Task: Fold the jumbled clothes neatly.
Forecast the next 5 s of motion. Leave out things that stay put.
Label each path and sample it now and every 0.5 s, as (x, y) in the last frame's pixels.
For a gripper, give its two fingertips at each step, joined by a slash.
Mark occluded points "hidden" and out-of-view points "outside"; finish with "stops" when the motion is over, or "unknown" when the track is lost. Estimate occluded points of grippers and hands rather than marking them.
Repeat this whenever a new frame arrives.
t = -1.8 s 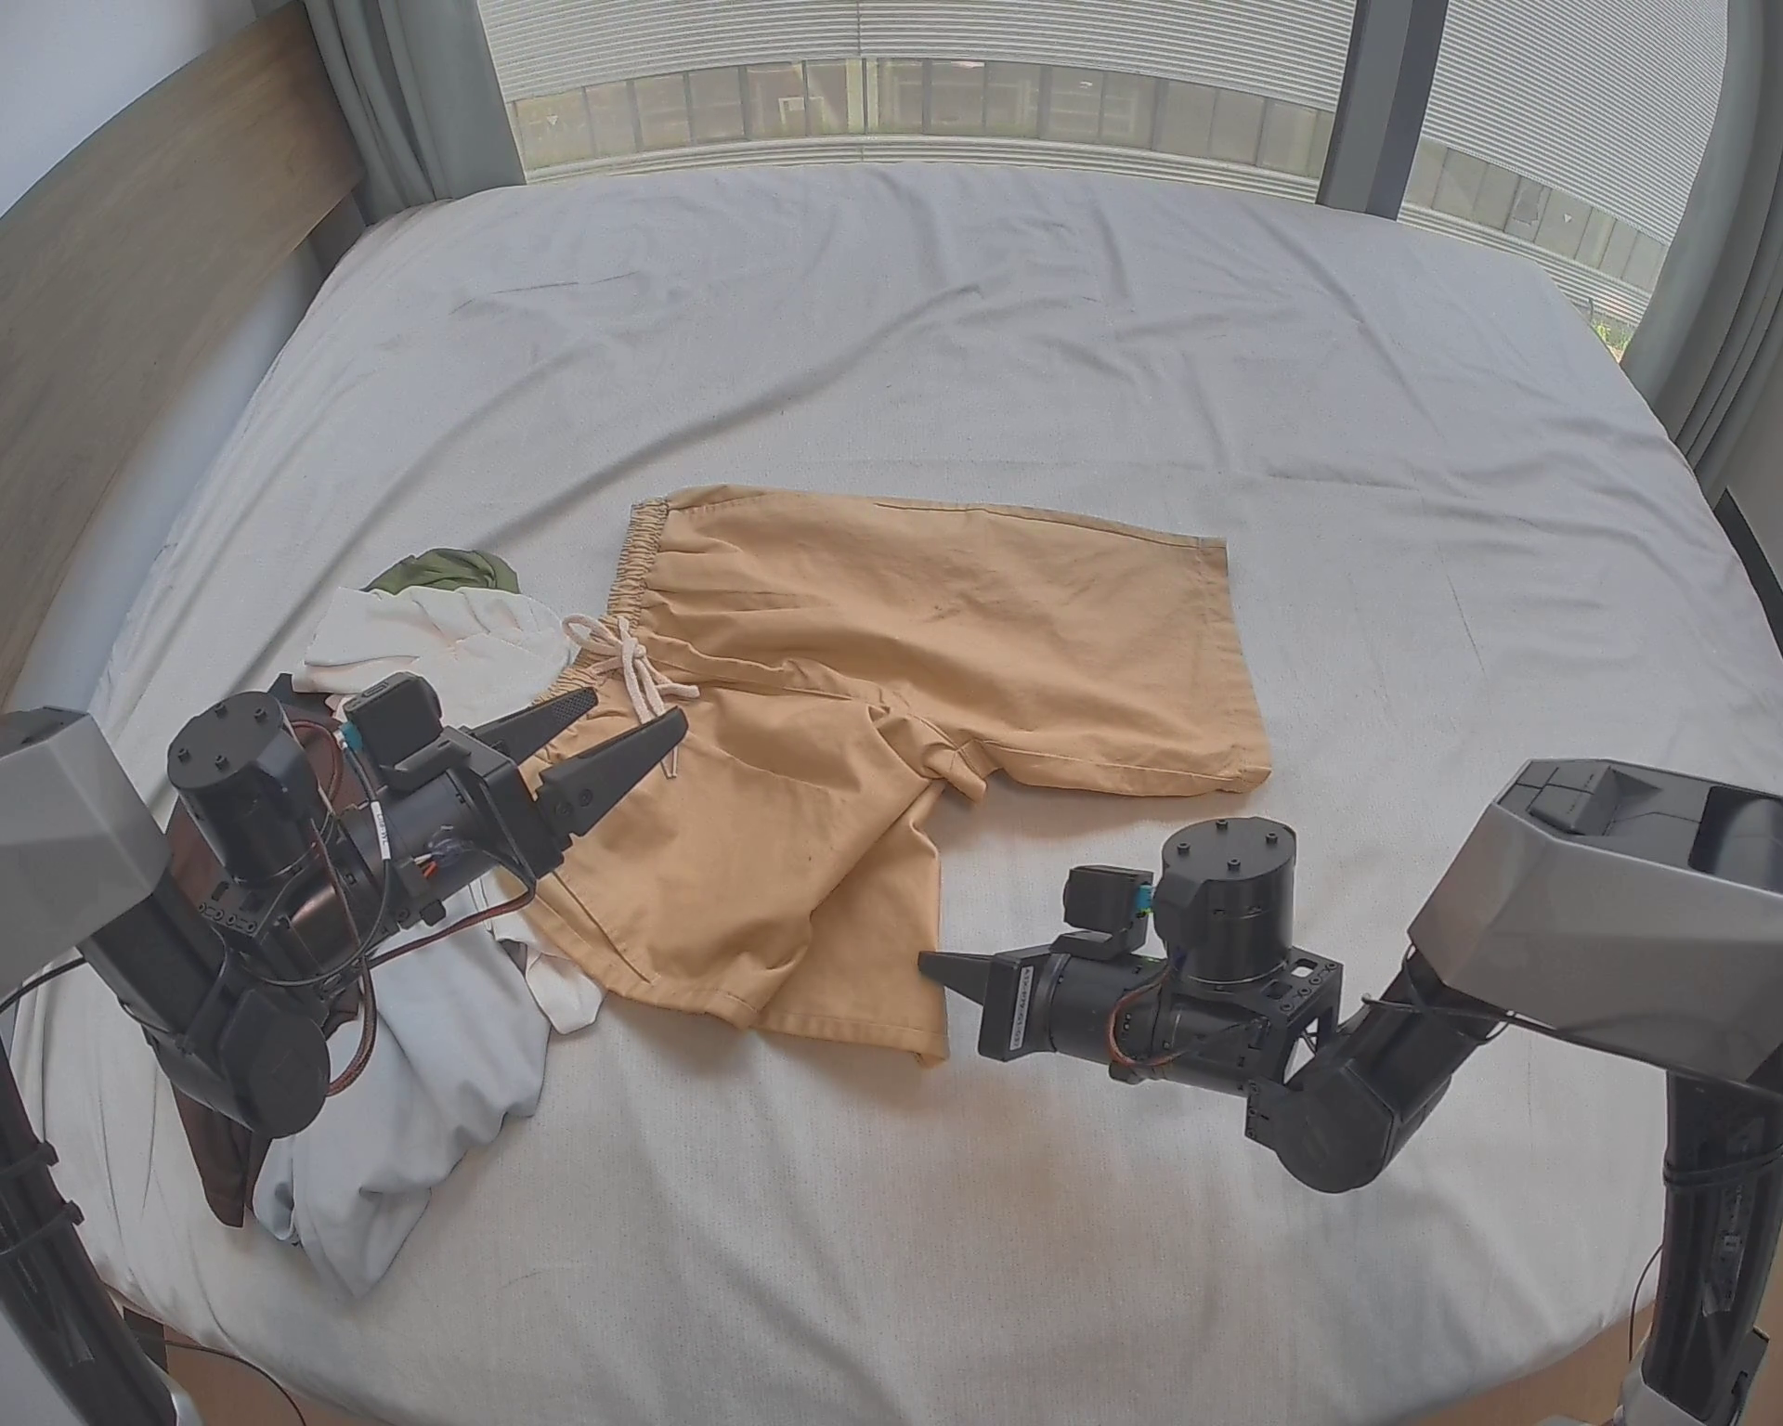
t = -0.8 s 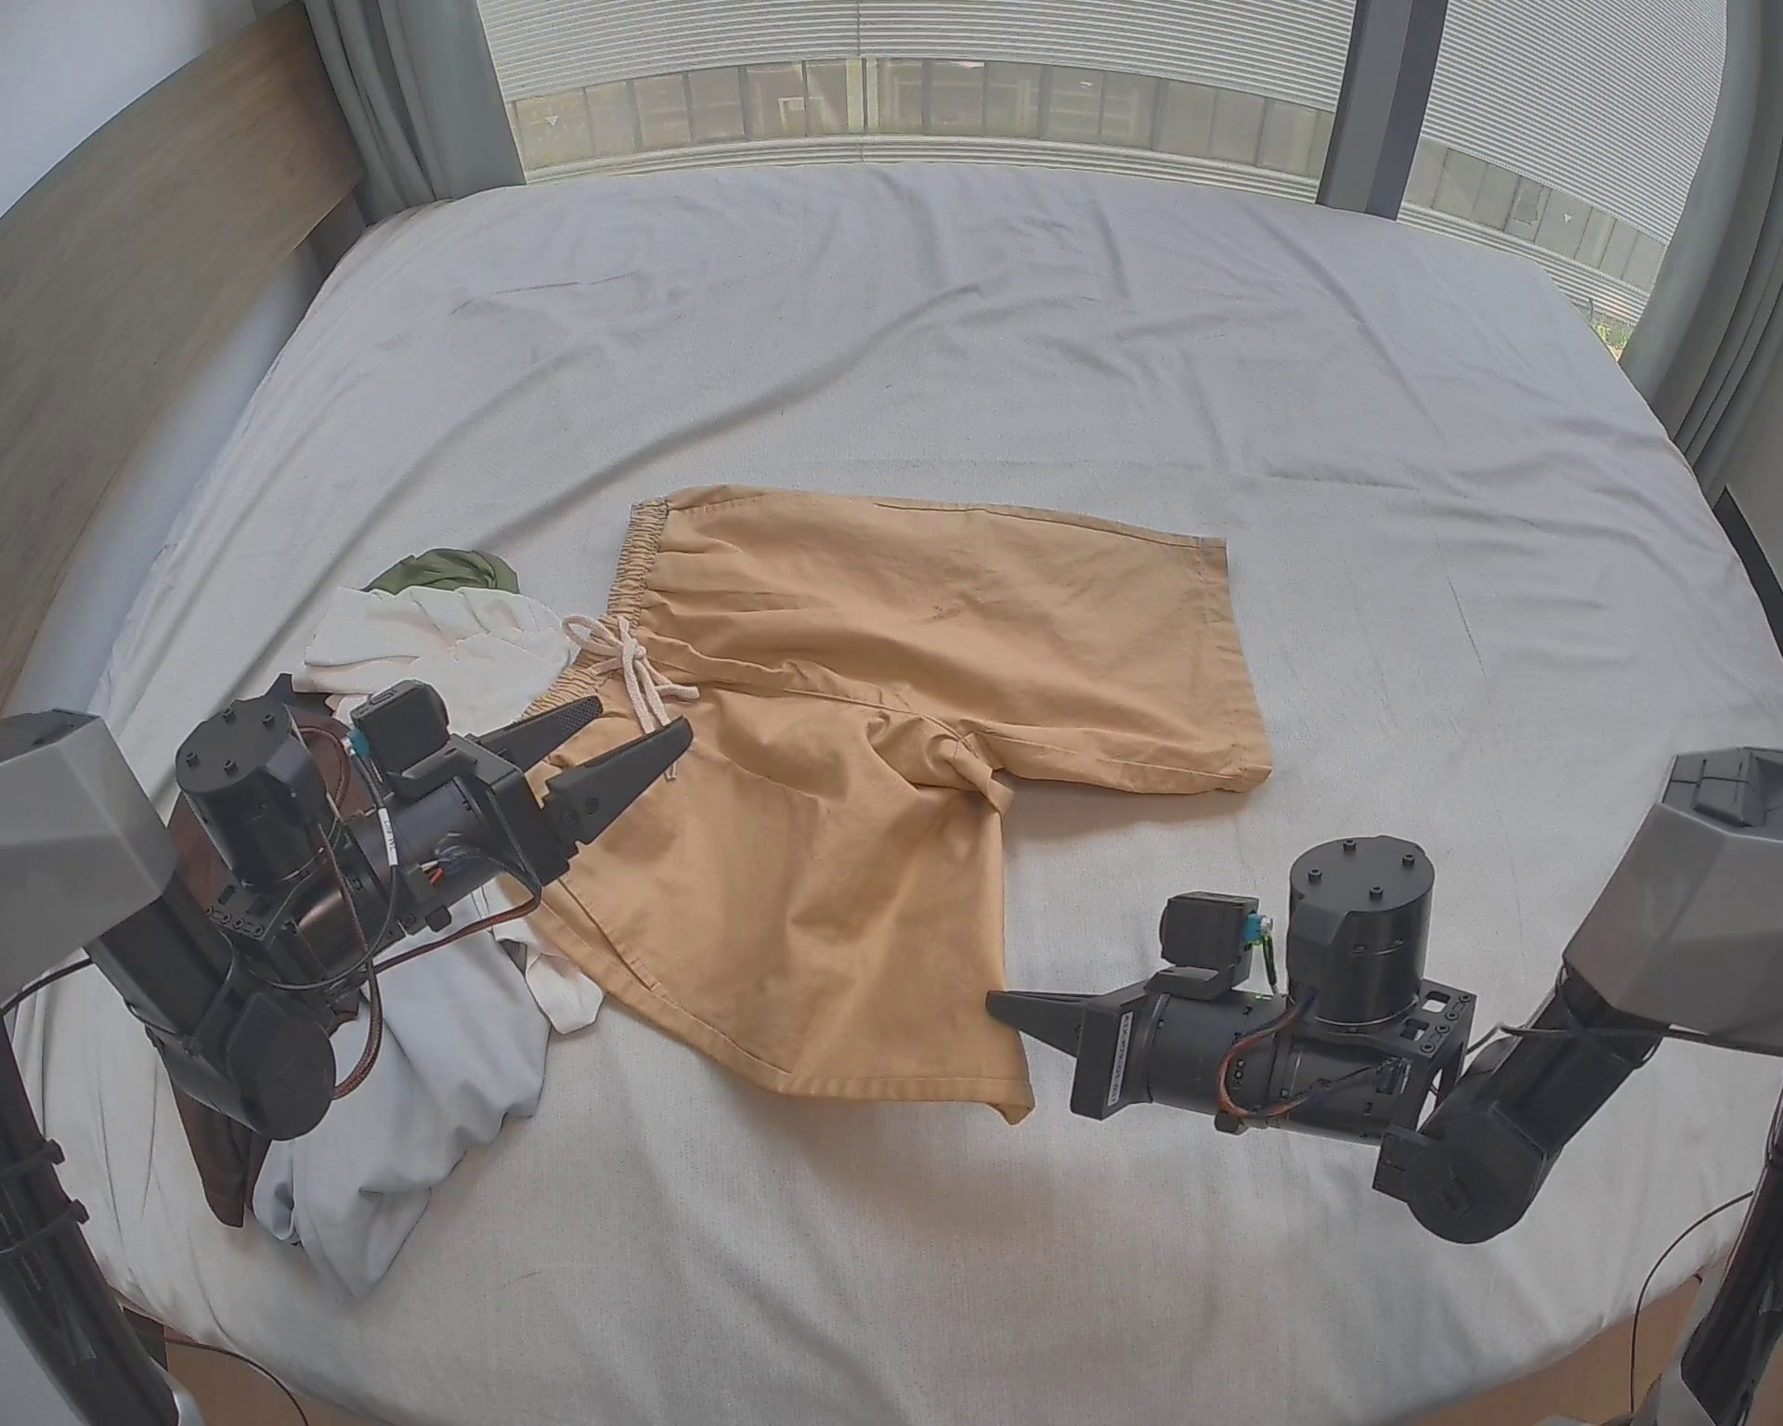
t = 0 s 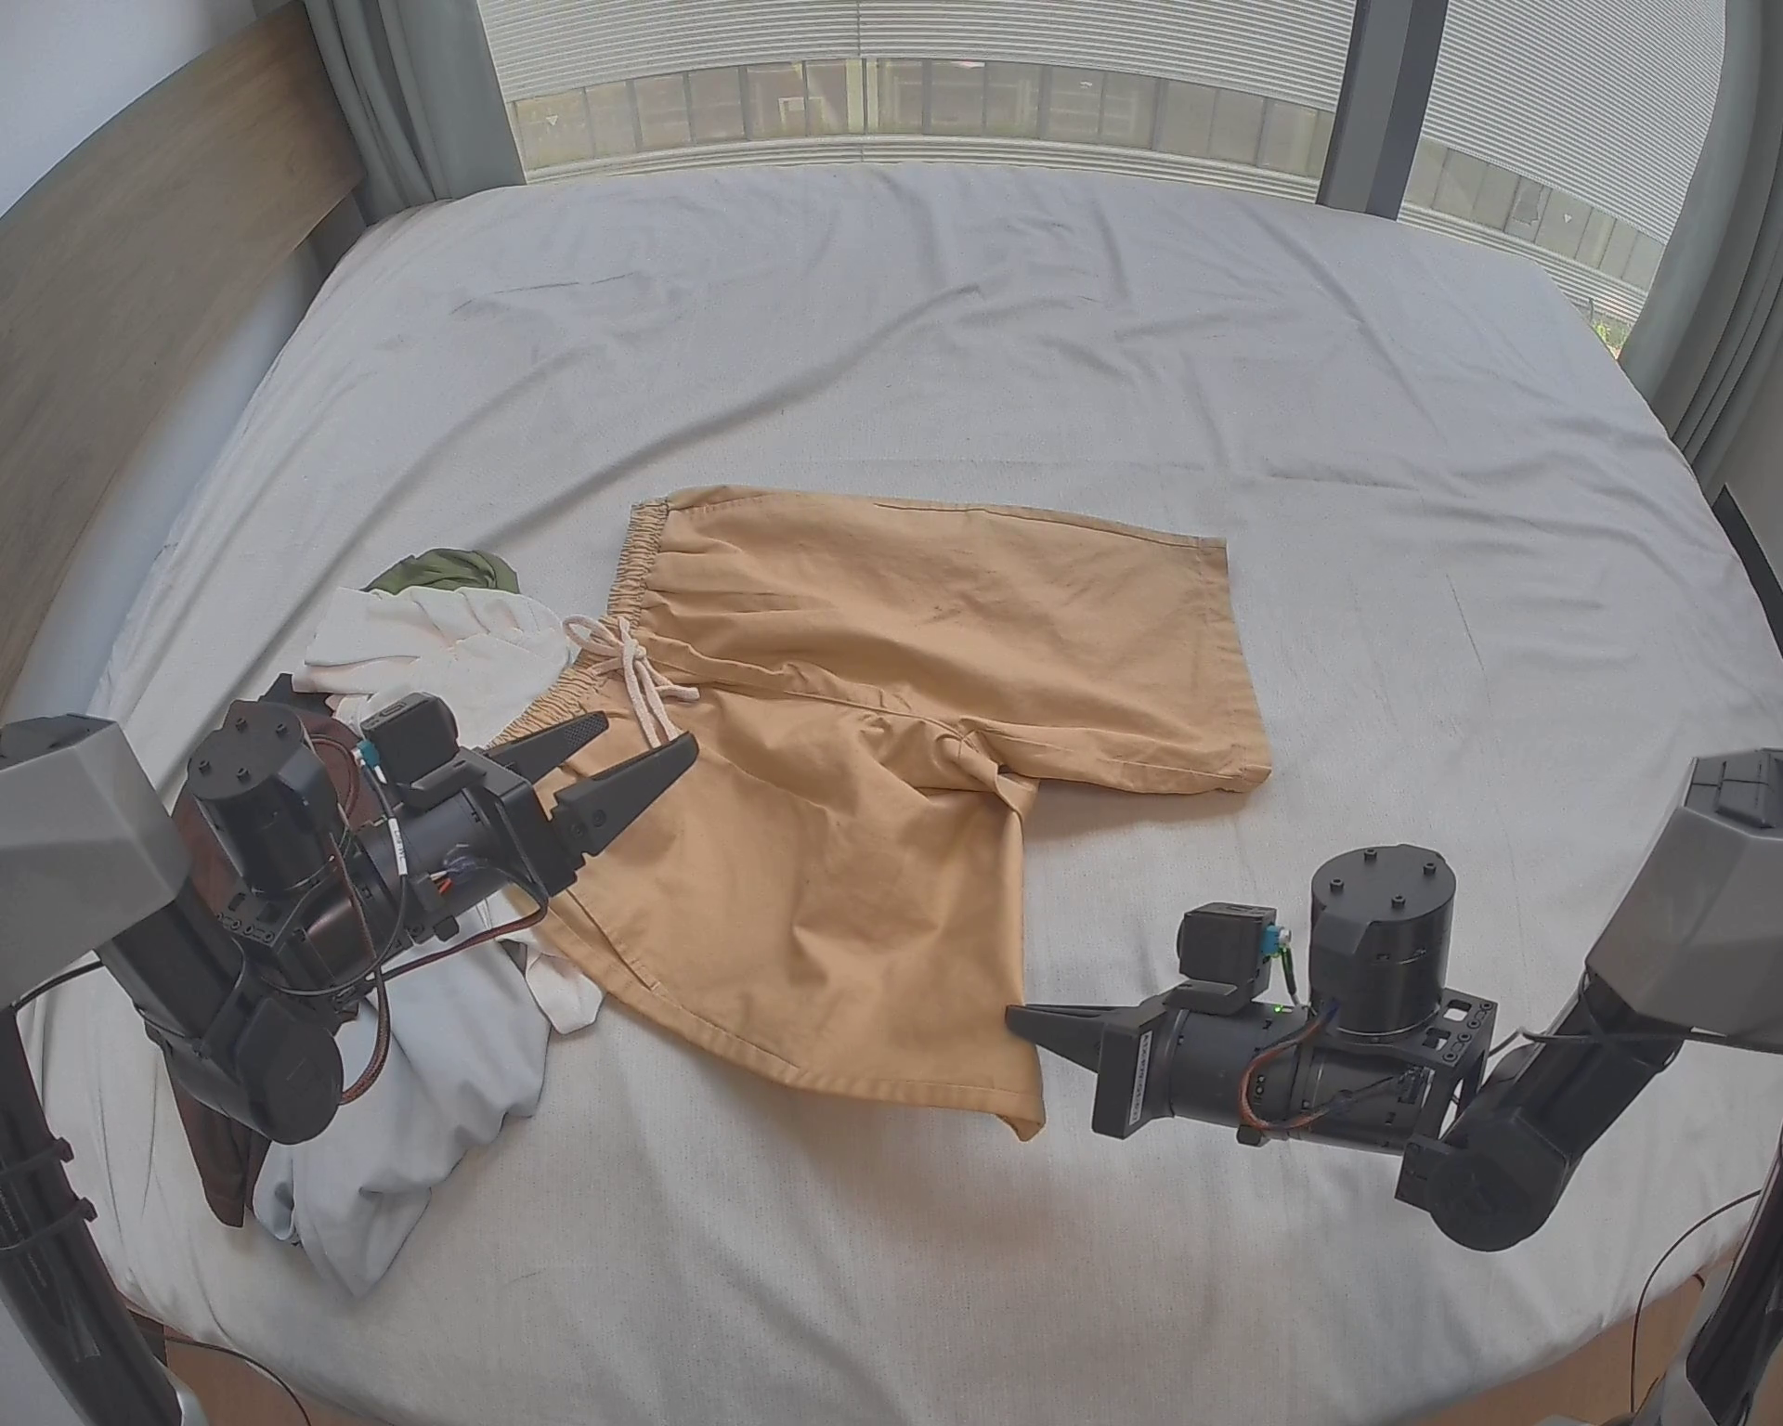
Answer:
robot's right gripper: (1010, 1007)/(1015, 1005) (1063, 987)/(1068, 985) (948, 905)/(954, 903) (801, 909)/(807, 907) (757, 895)/(763, 893) (727, 881)/(840, 852) (888, 880)/(1003, 860) (926, 894)/(1034, 880) (951, 819)/(1060, 816) (955, 795)/(1059, 794) (1006, 803)/(1012, 803)

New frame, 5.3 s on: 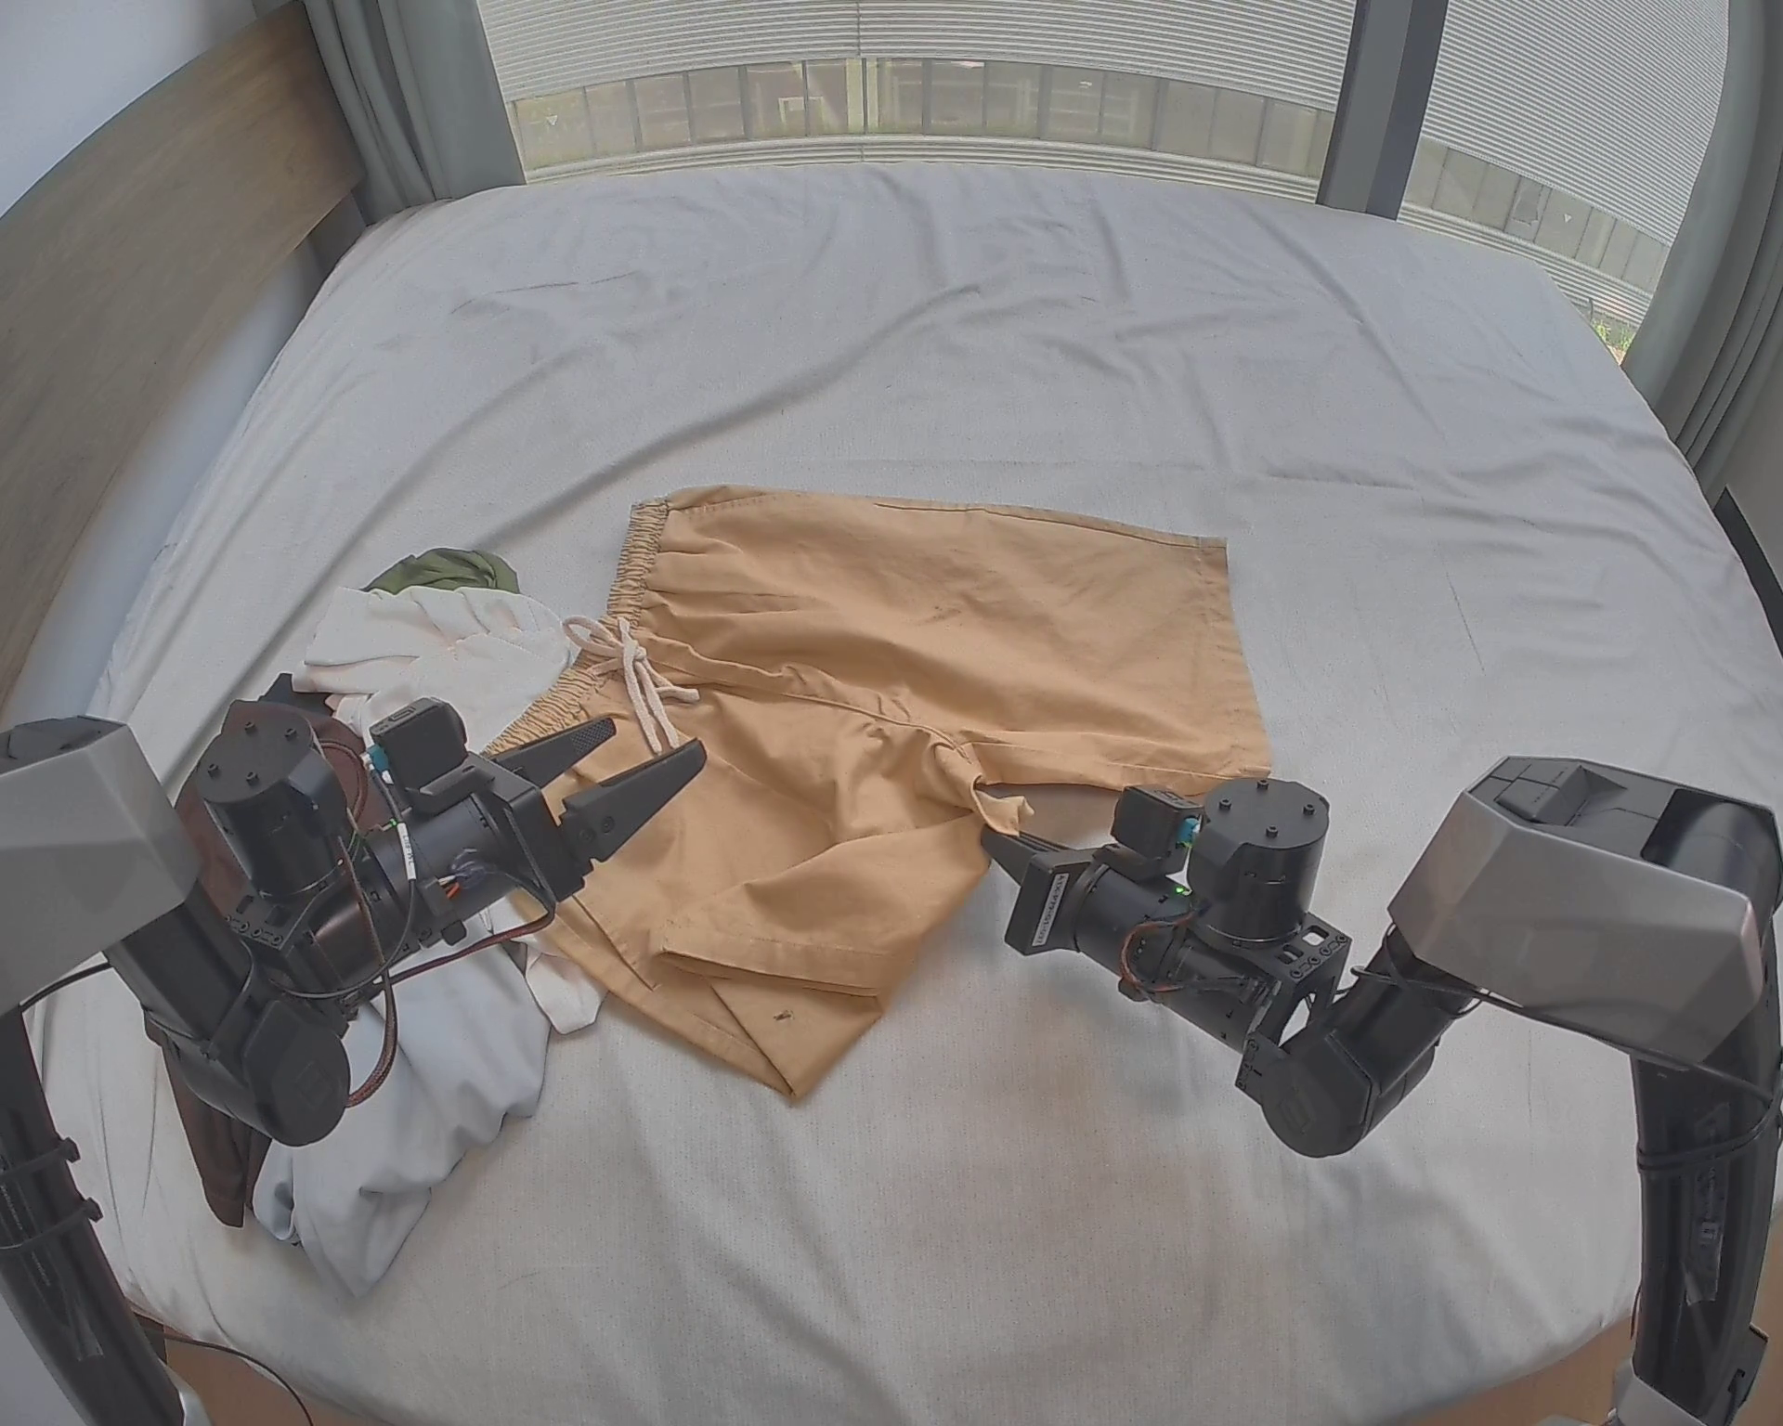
tan drawstring shorts: (841, 733) (841, 727) (841, 726) (841, 725) (841, 725) (841, 728) (841, 730) (843, 725) (842, 708) (841, 696) (841, 692)
robot's left gripper: (609, 724)/(695, 751) (610, 724)/(696, 751) (610, 725)/(696, 752) (609, 727)/(695, 753) (611, 730)/(697, 757) (613, 735)/(700, 764) (613, 733)/(699, 762) (604, 728)/(697, 771) stops
robot's right gripper: (989, 825)/(995, 824) (960, 767)/(967, 767) (936, 731)/(942, 732) (903, 751)/(909, 752) (877, 812)/(982, 817) (910, 877)/(1015, 875) (867, 899)/(973, 894) (914, 875)/(920, 875) (884, 797)/(890, 798) (829, 734)/(835, 736) (802, 755)/(848, 761)

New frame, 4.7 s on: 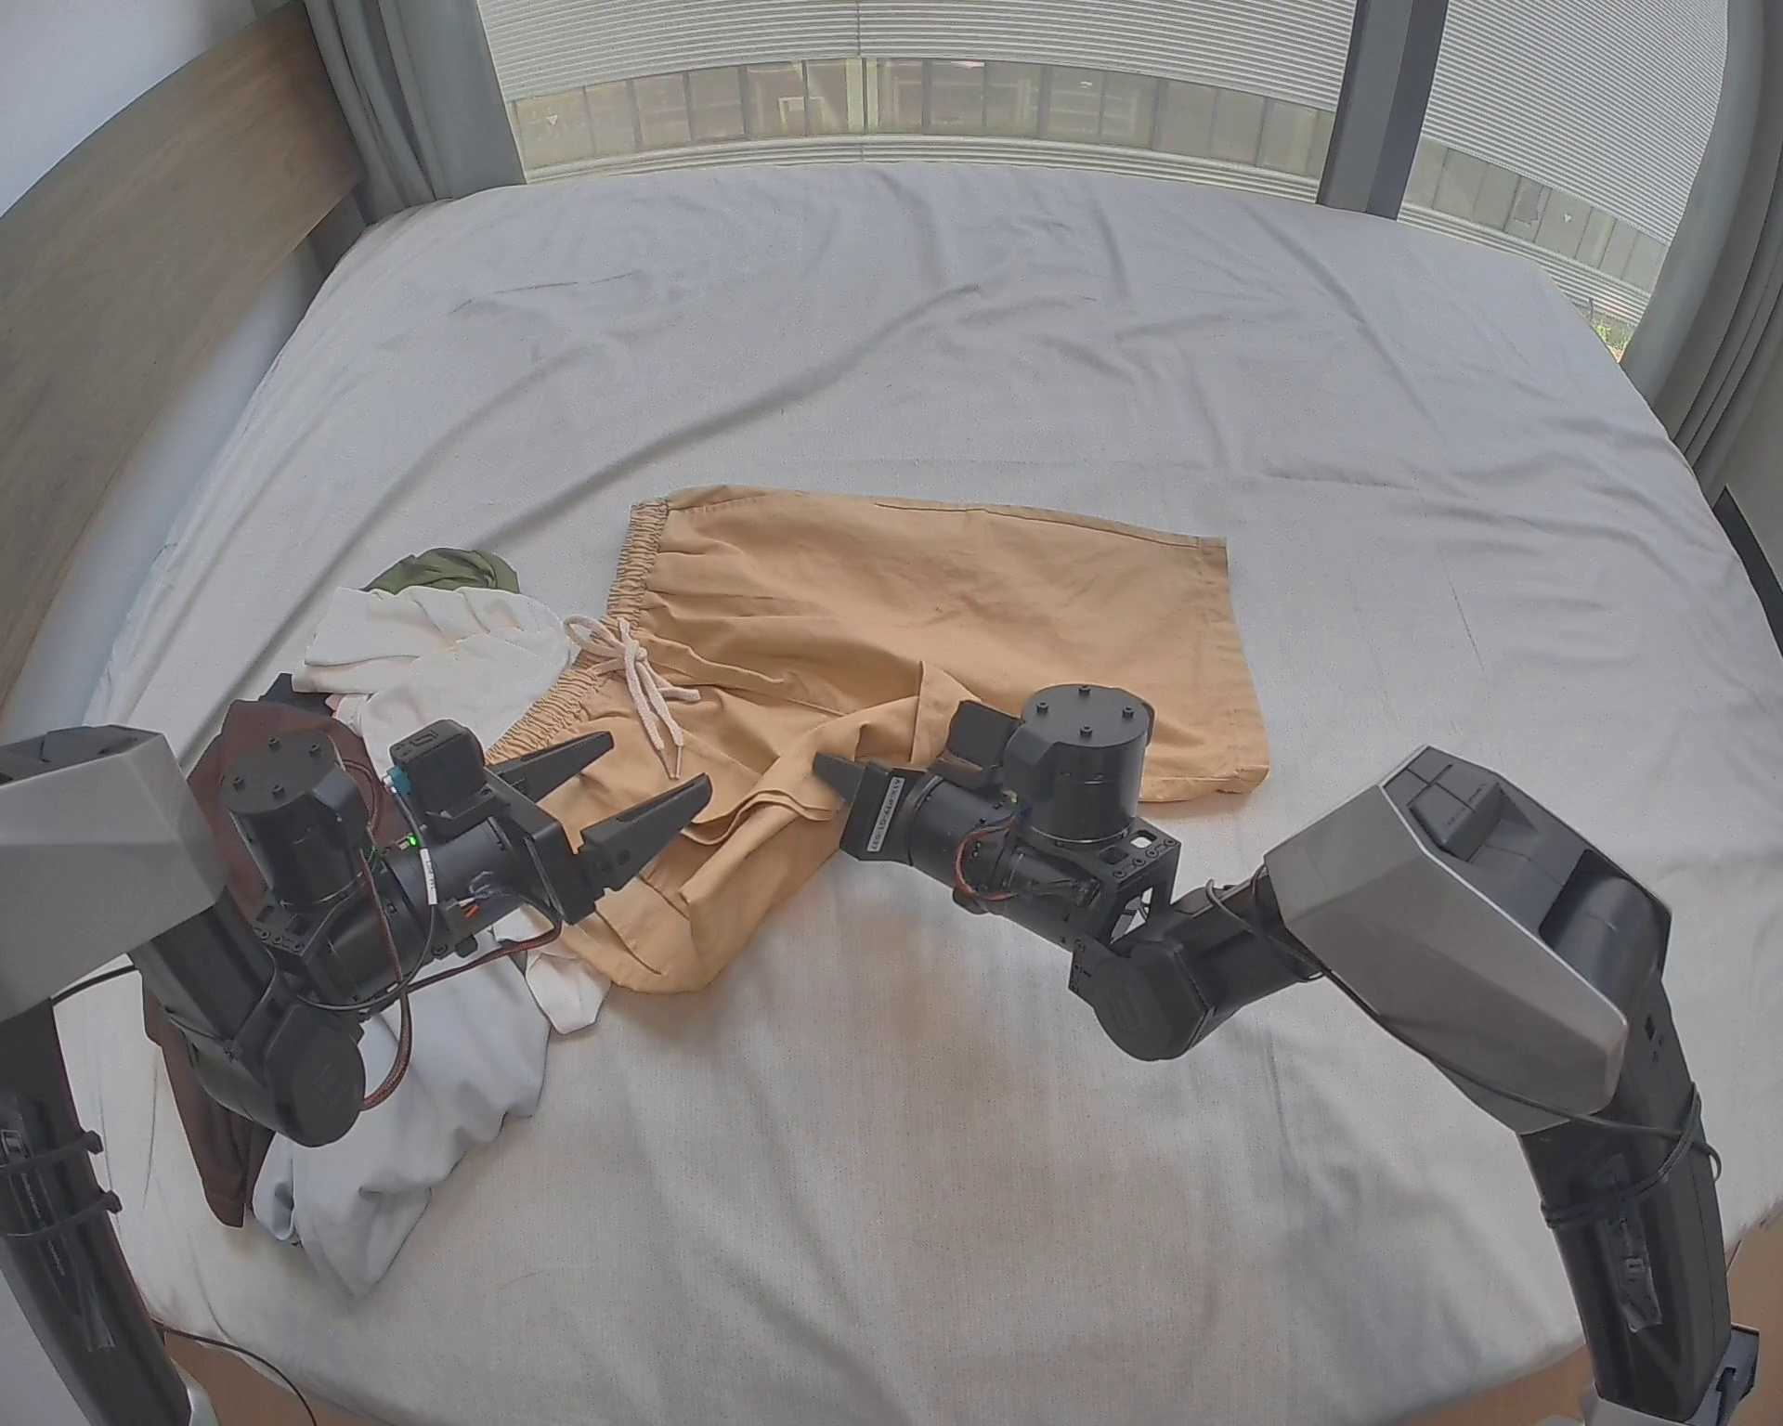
robot's right gripper: (822, 750)/(828, 751) (774, 737)/(880, 753) (828, 759)/(940, 779) (815, 821)/(932, 835) (753, 768)/(876, 783) (720, 767)/(833, 783) (730, 760)/(845, 778) (769, 777)/(891, 801) (796, 805)/(913, 831) (784, 773)/(899, 800) (763, 774)/(879, 799)

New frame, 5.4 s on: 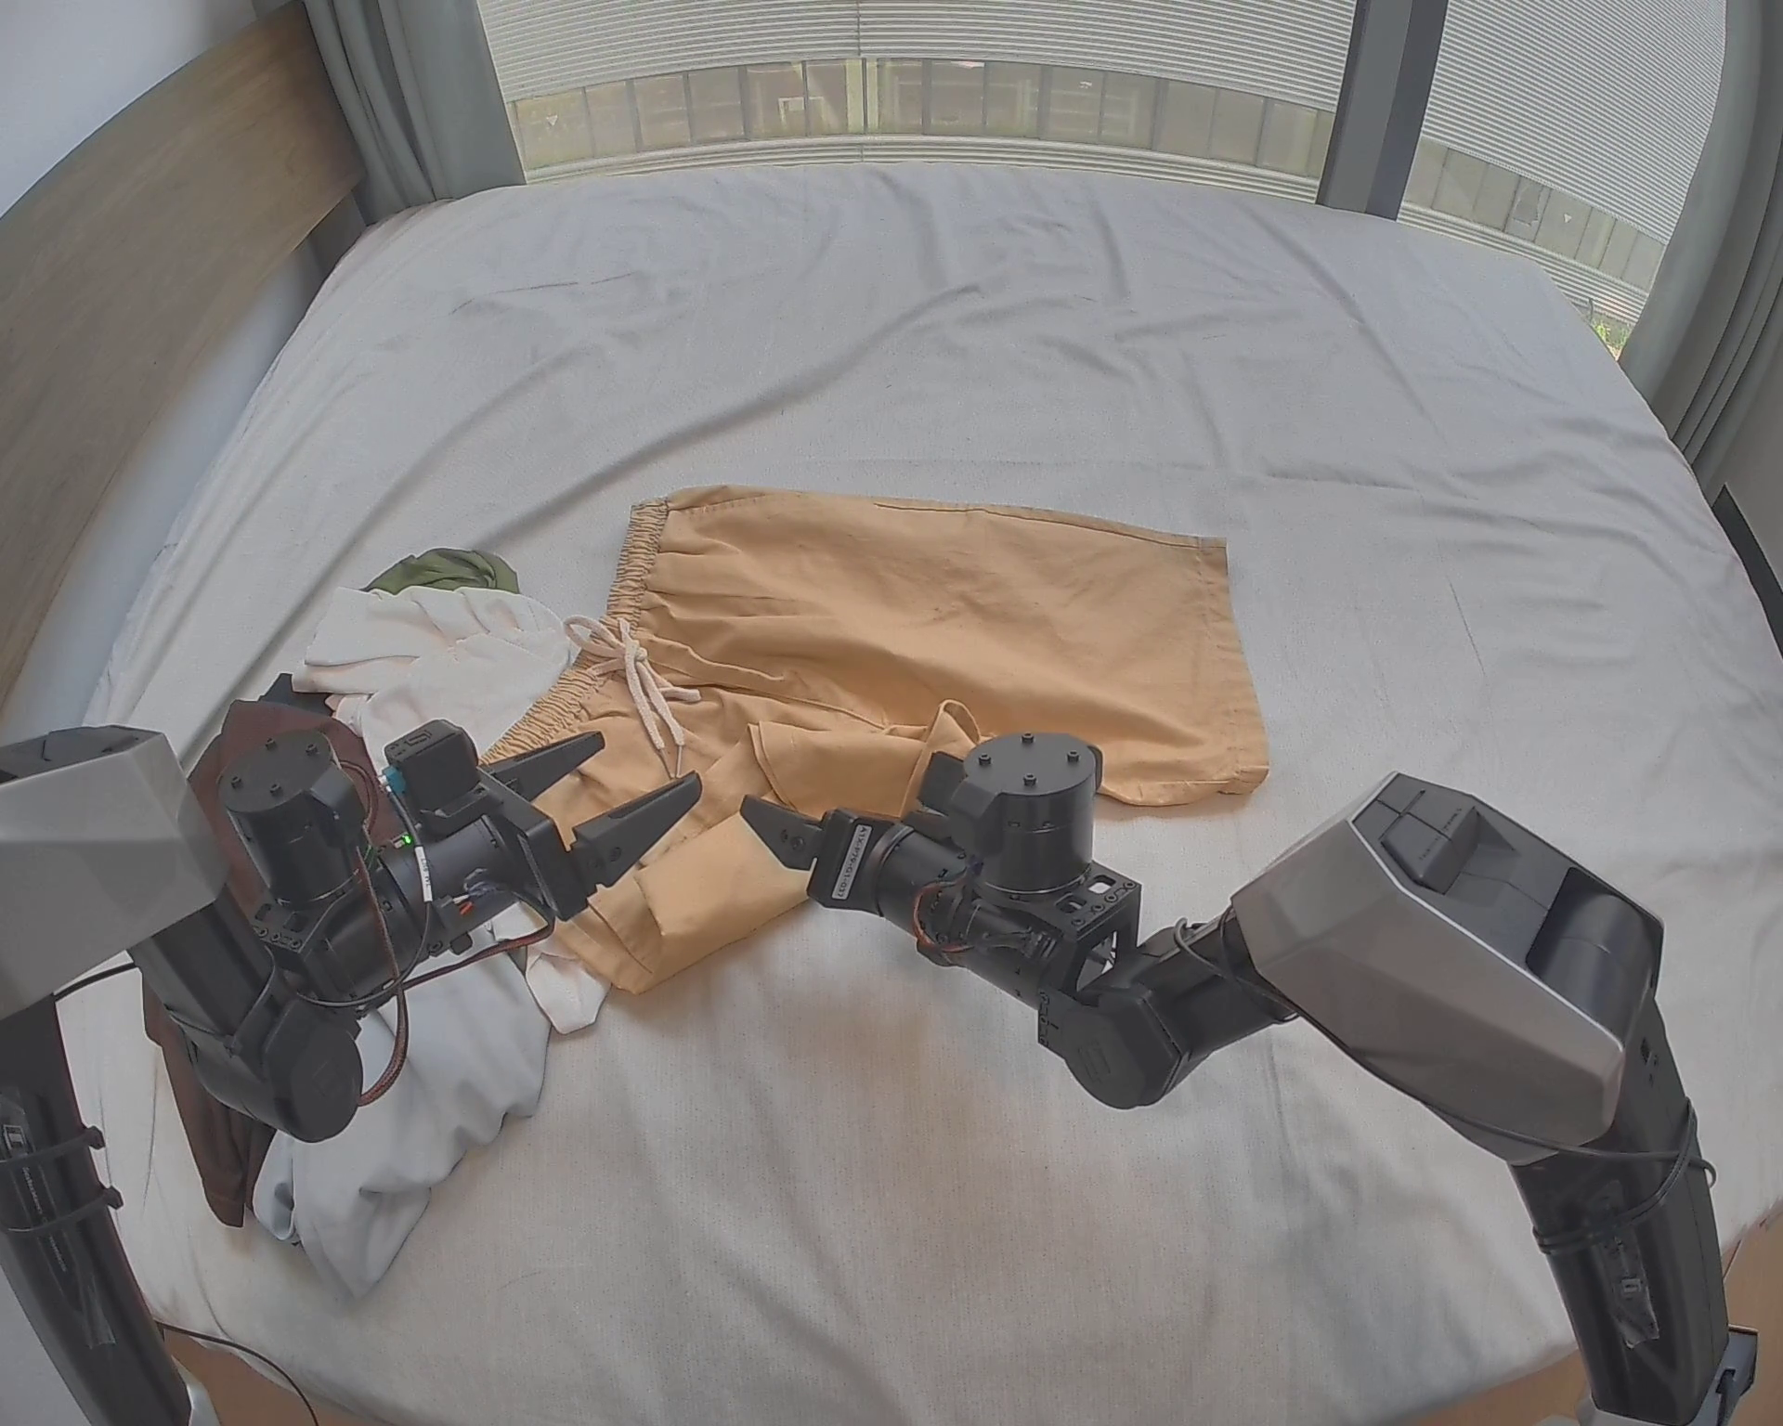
tan drawstring shorts: (844, 699) (845, 699) (851, 706) (870, 738) (886, 752) (902, 766) stops
robot's right gripper: (752, 794)/(866, 816) (811, 815)/(818, 816) (901, 829)/(908, 831) (1126, 808)/(1133, 811) (1208, 819)/(1213, 821) (1231, 814)/(1236, 816) (1246, 794)/(1252, 796) (1209, 807)/(1301, 836) (1245, 818)/(1335, 845) (1211, 867)/(1304, 884) (1122, 897)/(1216, 906)

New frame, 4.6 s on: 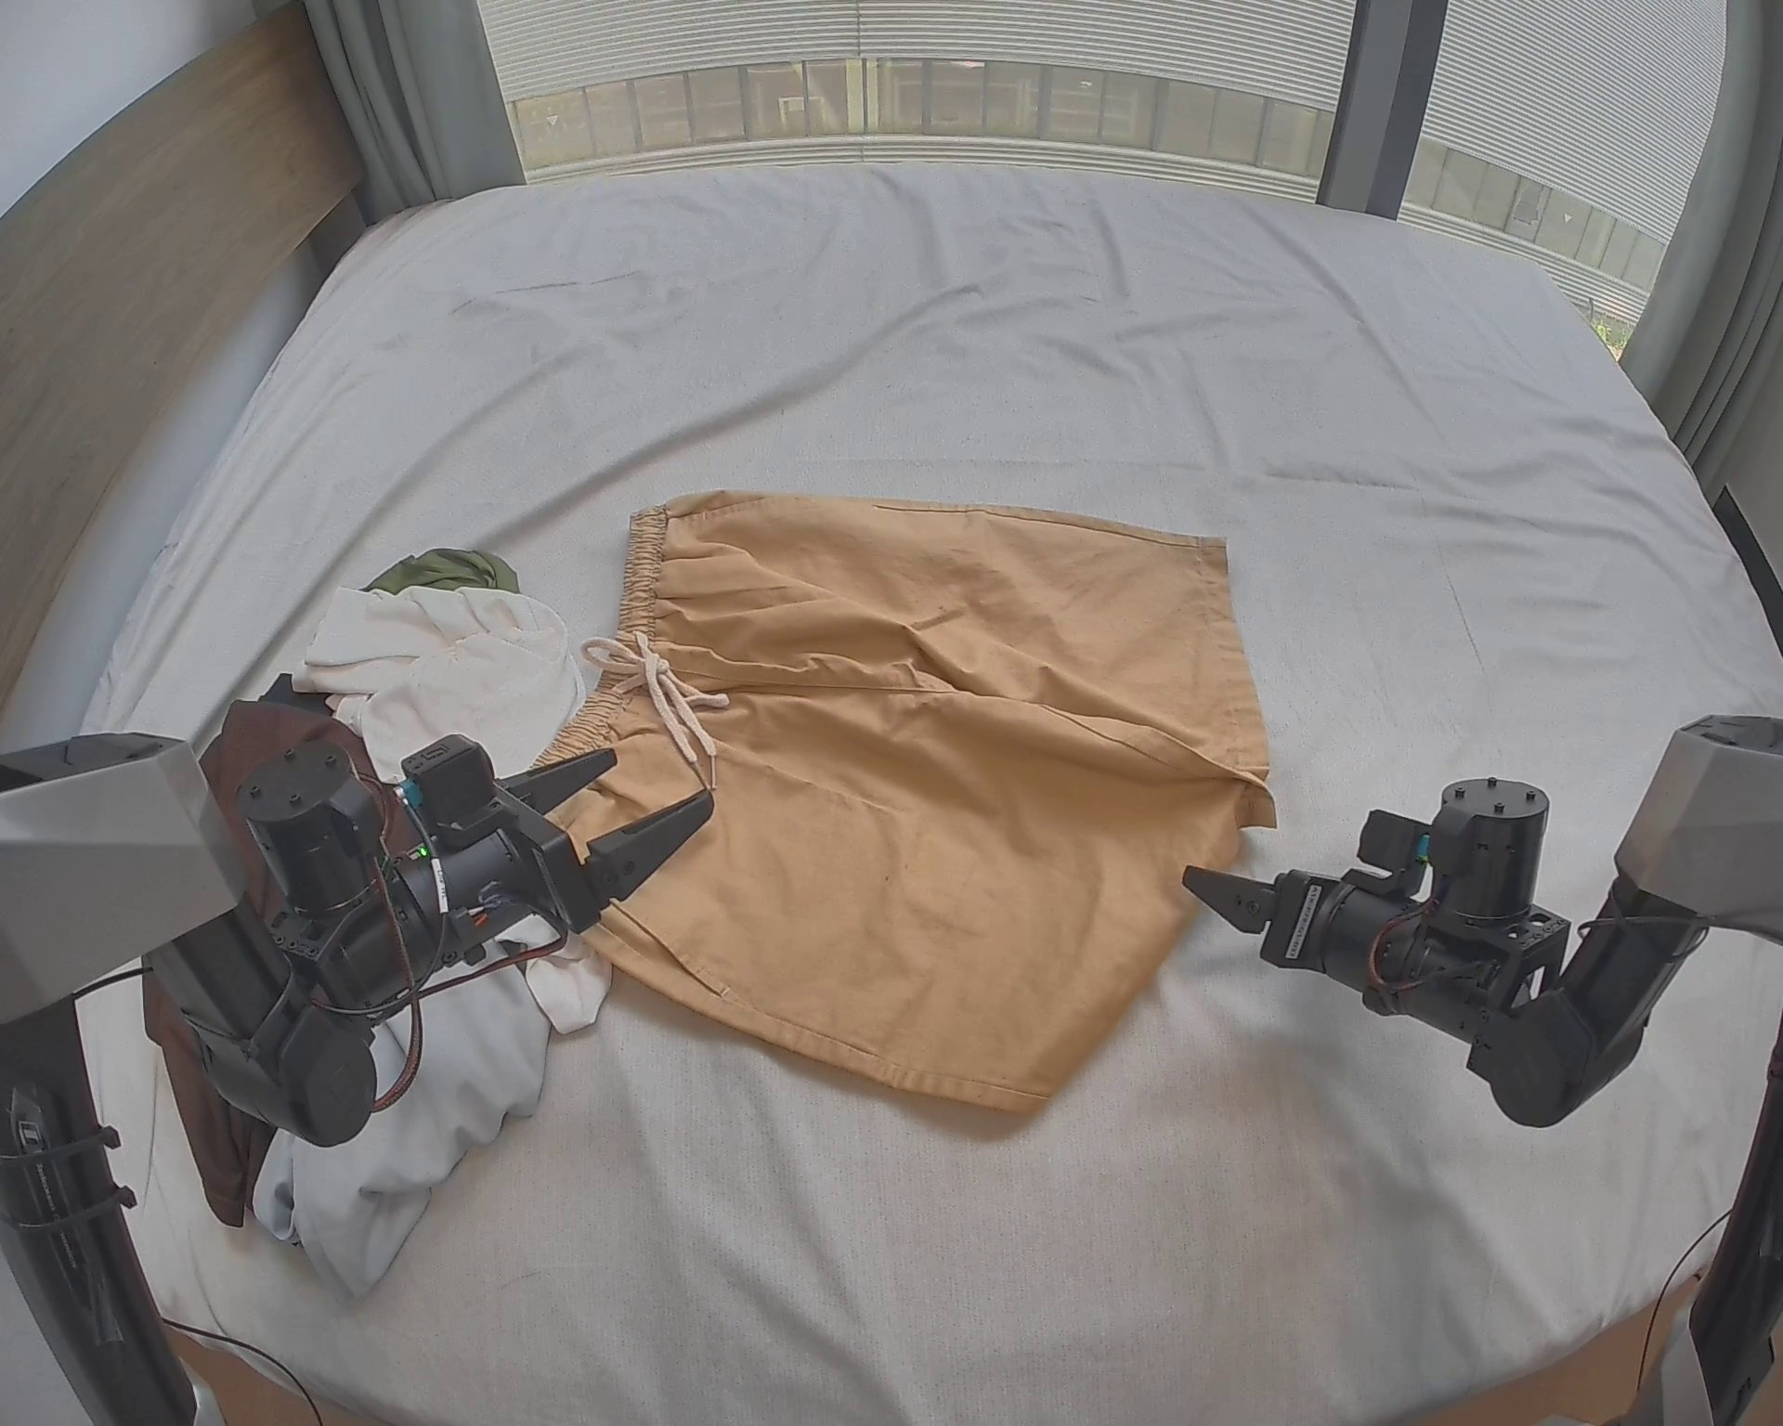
tan drawstring shorts: (911, 774) (911, 774) (911, 773) (907, 763) (897, 741) stops
robot's right gripper: (1195, 865)/(1288, 881) (1095, 918)/(1191, 926) (1005, 971)/(1104, 982) (975, 904)/(1074, 919) (945, 790)/(1044, 819) (920, 790)/(1016, 817) (896, 854)/(999, 878) (856, 906)/(961, 928) (850, 894)/(954, 918) (875, 864)/(976, 896) (936, 884)/(942, 885)

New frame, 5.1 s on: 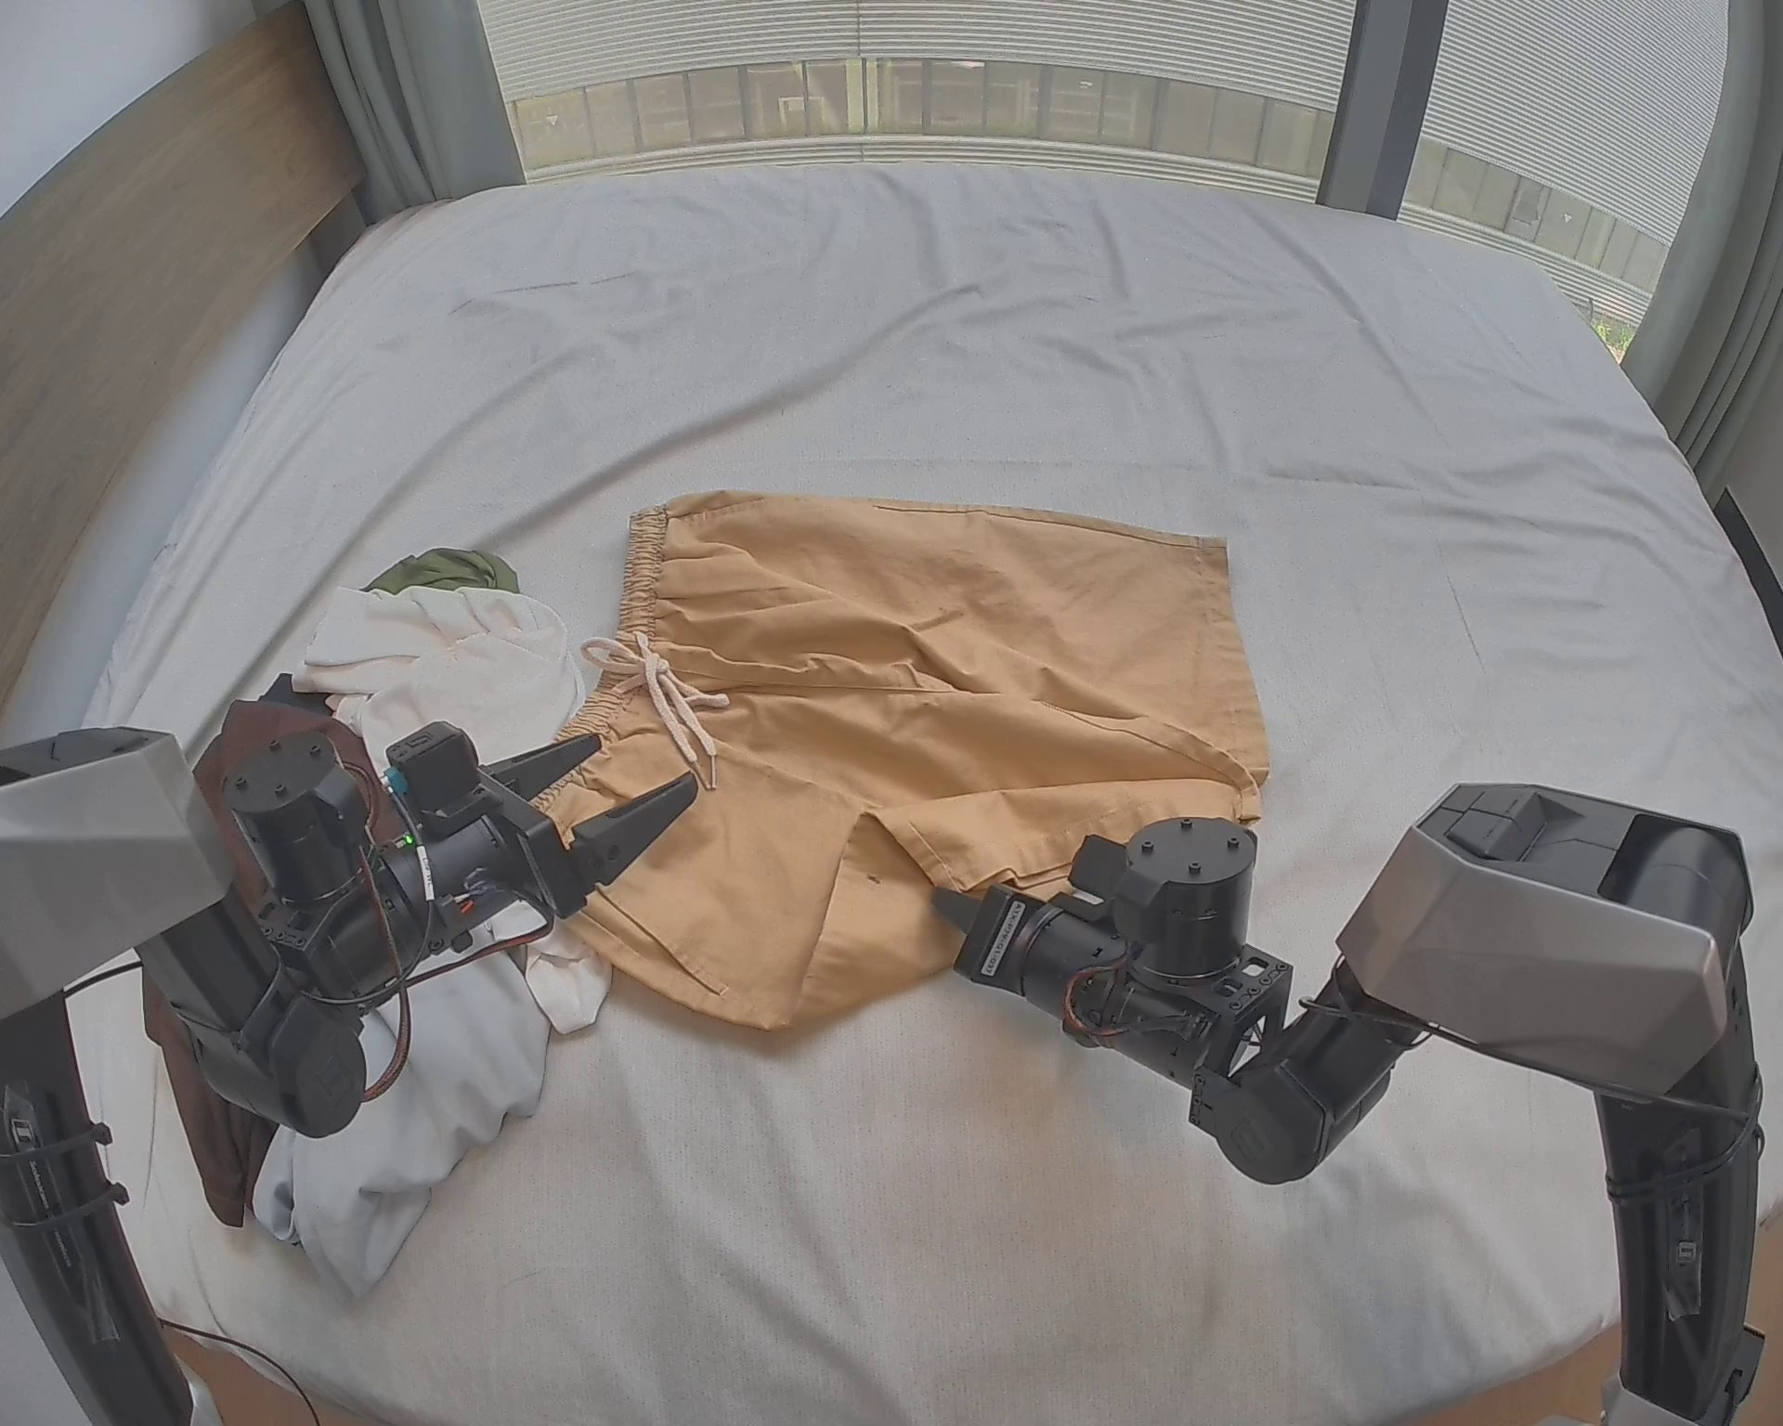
tan drawstring shorts: (894, 730) (897, 735) (919, 760) (938, 780) (950, 792) stops
robot's left gripper: (596, 740)/(688, 782) (596, 735)/(687, 778) (599, 735)/(691, 778) (599, 739)/(691, 782) (599, 745)/(690, 787) (591, 766)/(681, 805) (563, 826)/(646, 858) (540, 860)/(619, 887) (556, 873)/(629, 876) (566, 875)/(640, 870) (590, 866)/(607, 865)
robot's right gripper: (940, 885)/(945, 887) (1014, 911)/(1020, 913) (1222, 1001)/(1227, 1002) (1289, 1067)/(1295, 1067) (1267, 1067)/(1312, 1070) (1260, 864)/(1346, 897) (1205, 777)/(1275, 821) (1242, 640)/(1299, 703) (1222, 641)/(1286, 698) stops

